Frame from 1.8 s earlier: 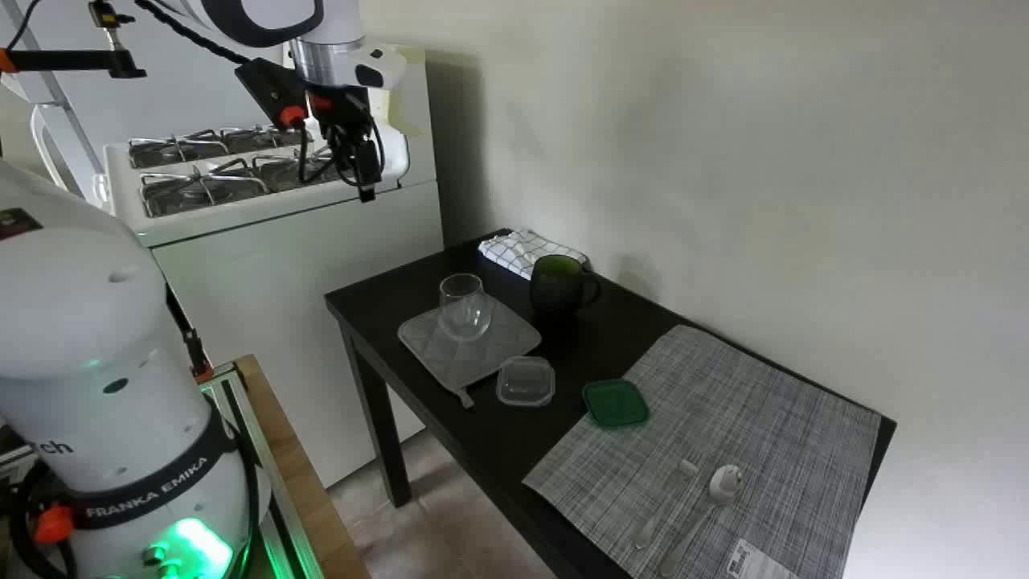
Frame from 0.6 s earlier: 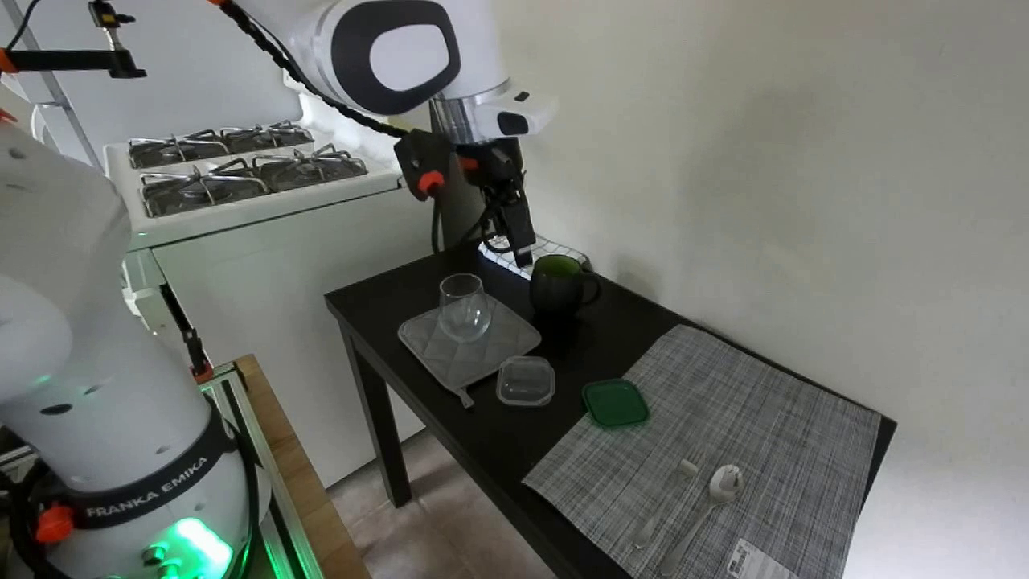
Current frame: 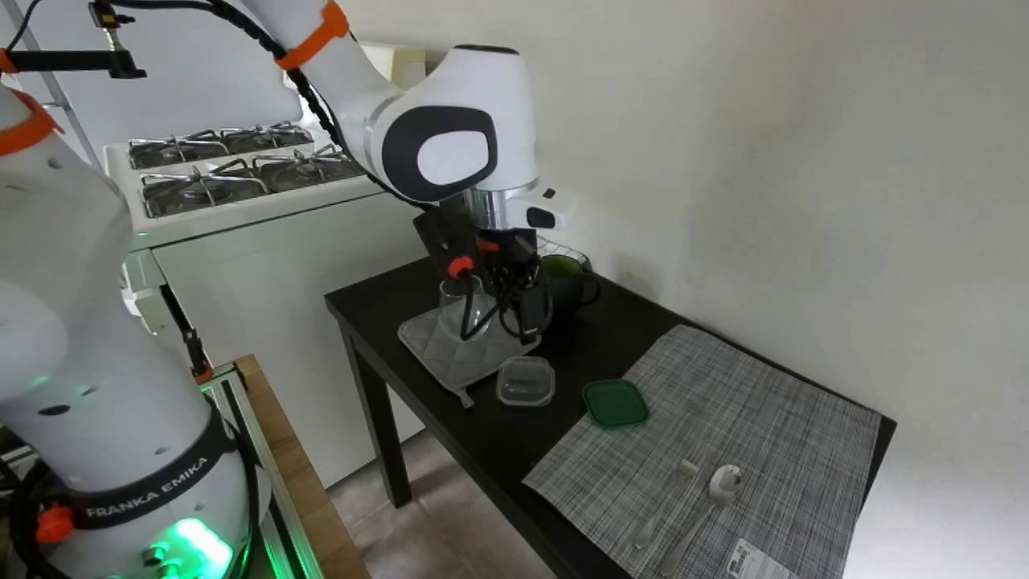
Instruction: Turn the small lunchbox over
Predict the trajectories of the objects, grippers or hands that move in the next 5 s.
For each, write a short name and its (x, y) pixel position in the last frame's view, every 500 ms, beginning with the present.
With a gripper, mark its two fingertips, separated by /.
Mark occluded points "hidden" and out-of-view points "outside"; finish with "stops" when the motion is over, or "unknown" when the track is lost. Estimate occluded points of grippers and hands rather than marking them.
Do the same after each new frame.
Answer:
small clear plastic lunchbox: (526, 381) (526, 381) (526, 381) (526, 381) (526, 381) (526, 381) (530, 383) (532, 380) (534, 376) (515, 361) (504, 371)
gripper: (528, 340)/(504, 307) (540, 382)/(517, 345) (536, 384)/(520, 344) (526, 386)/(511, 346) (529, 397)/(515, 356) (532, 393)/(517, 353) (540, 394)/(524, 353) (546, 389)/(533, 355) (545, 386)/(532, 353) (520, 366)/(514, 330) (508, 379)/(513, 338)

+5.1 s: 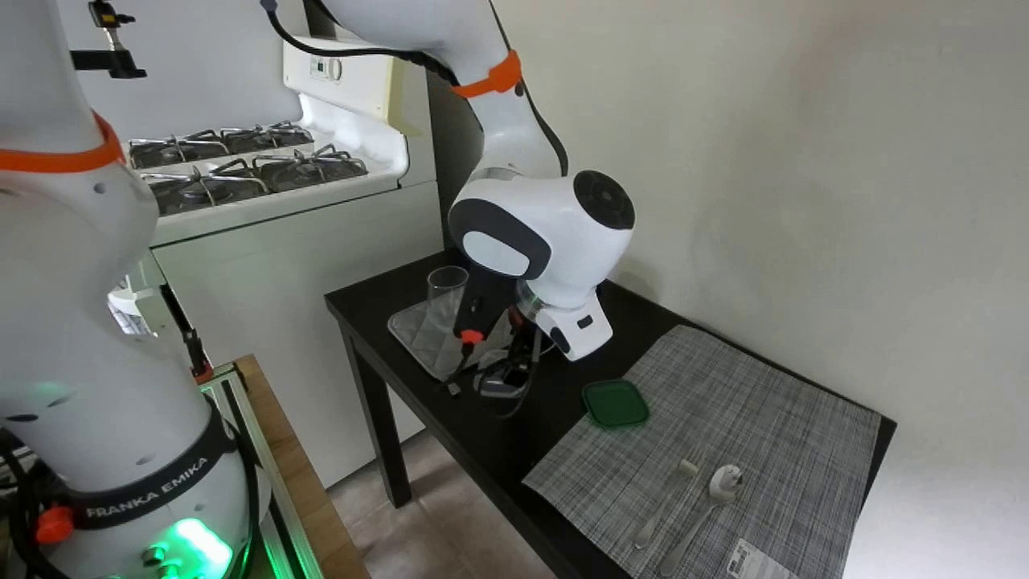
gripper: (507, 378)/(514, 338) (513, 380)/(528, 337) (507, 401)/(514, 350) (532, 407)/(522, 356) (525, 396)/(504, 348) (524, 400)/(495, 356) (531, 393)/(500, 350) (527, 397)/(496, 355) (523, 398)/(497, 361) (525, 382)/(514, 367) (521, 377)/(519, 375)

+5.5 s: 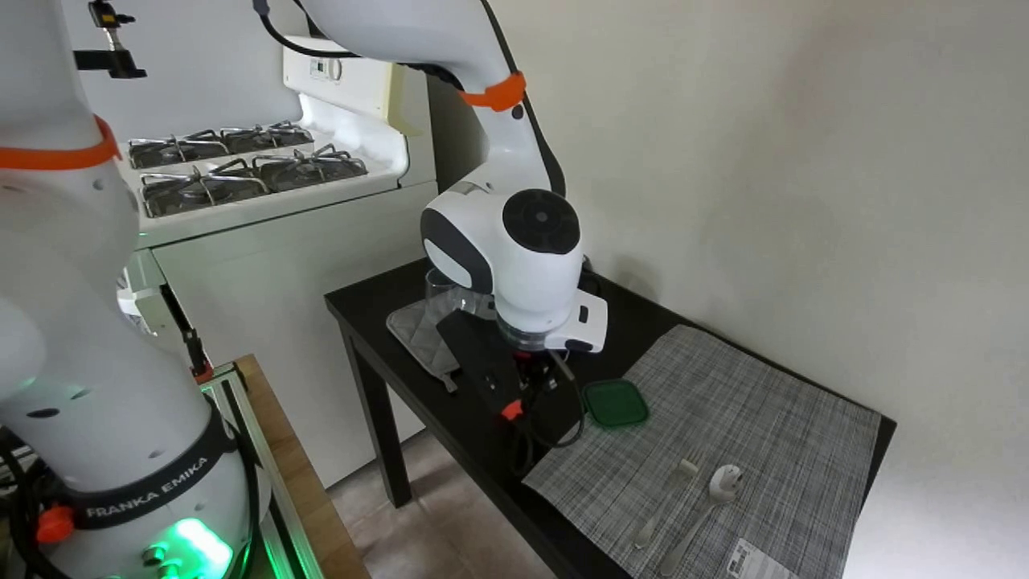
small clear plastic lunchbox: hidden (502, 373) (502, 373) (500, 372) (499, 370) (496, 368) (494, 365) (493, 363) (484, 377) (476, 392) (476, 392)
gripper: (525, 379)/(523, 376) (539, 381)/(528, 367) (551, 389)/(520, 352) (541, 384)/(507, 343) (526, 381)/(494, 340) (523, 382)/(494, 347) (523, 375)/(503, 350) (523, 370)/(507, 349) (522, 358)/(520, 355) (525, 363)/(515, 352) (497, 396)/(465, 360)

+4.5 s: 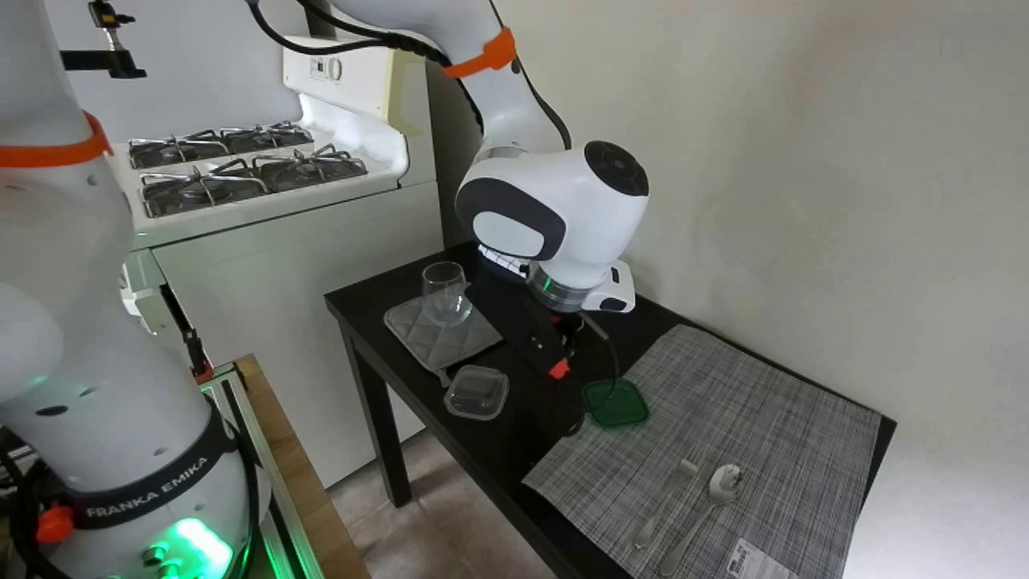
small clear plastic lunchbox: (476, 392) (476, 392) (476, 392) (476, 392) (476, 392) (476, 385) (475, 380) (472, 368) stops
gripper: (526, 361)/(517, 352) (498, 393)/(468, 360) (489, 415)/(454, 370) (506, 406)/(480, 361) (491, 412)/(467, 368) (492, 402)/(477, 373) (489, 394)/(483, 383) (506, 400)/(494, 361) (508, 390)/(499, 342) stops

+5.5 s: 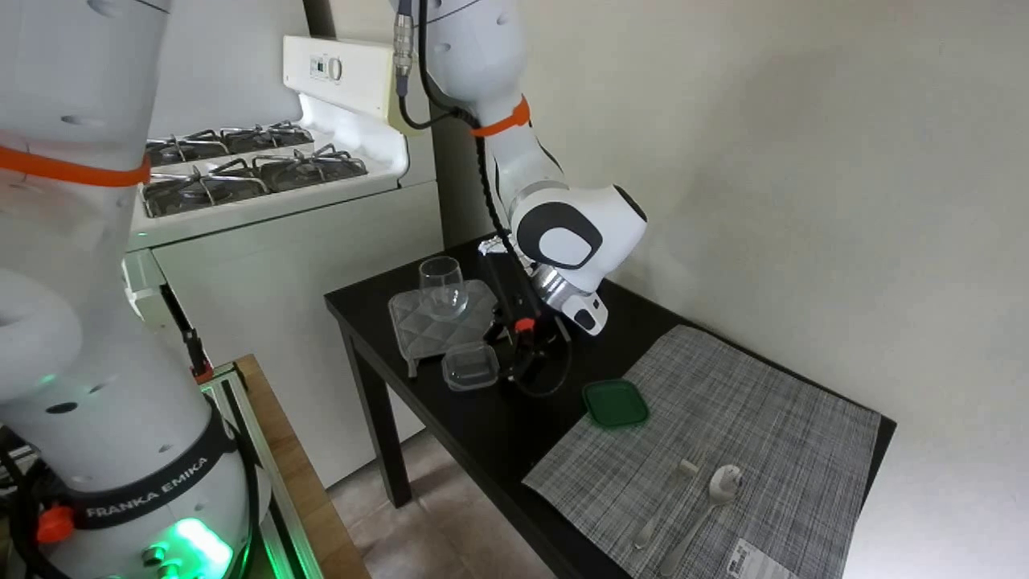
small clear plastic lunchbox: (469, 367) (461, 370) (450, 376) (449, 376) (449, 376) (447, 378) (446, 377) (453, 375) (472, 365) (486, 354) (523, 328)
gripper: (501, 384)/(487, 343) (486, 389)/(473, 349) (475, 384)/(468, 361) (484, 392)/(471, 352) (471, 396)/(456, 356) (463, 395)/(449, 354) (461, 393)/(448, 355) (462, 391)/(449, 356) (497, 377)/(480, 343) (497, 360)/(473, 331) (536, 330)/(504, 311)

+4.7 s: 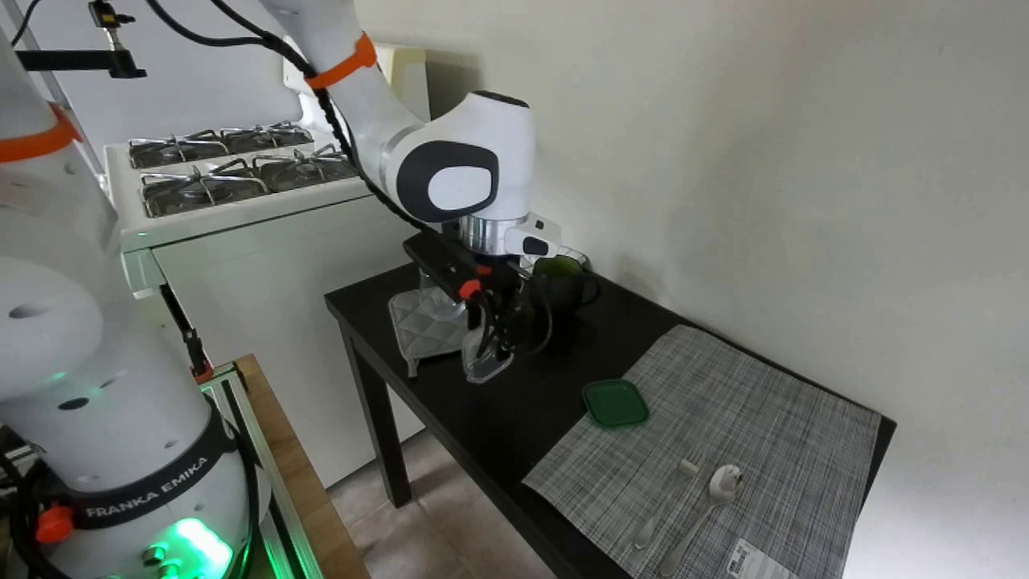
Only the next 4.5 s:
small clear plastic lunchbox: (487, 352) (540, 321) (585, 307) (560, 320) (529, 332) (509, 340) (494, 346) (497, 366) (517, 378) (544, 387)
gripper: (502, 357)/(475, 330) (557, 315)/(523, 298) (597, 304)/(563, 285) (571, 322)/(547, 302) (535, 329)/(521, 312) (510, 333)/(505, 319) (485, 341)/(494, 329) (479, 362)/(492, 350) (501, 390)/(509, 374) (522, 369)/(530, 353)

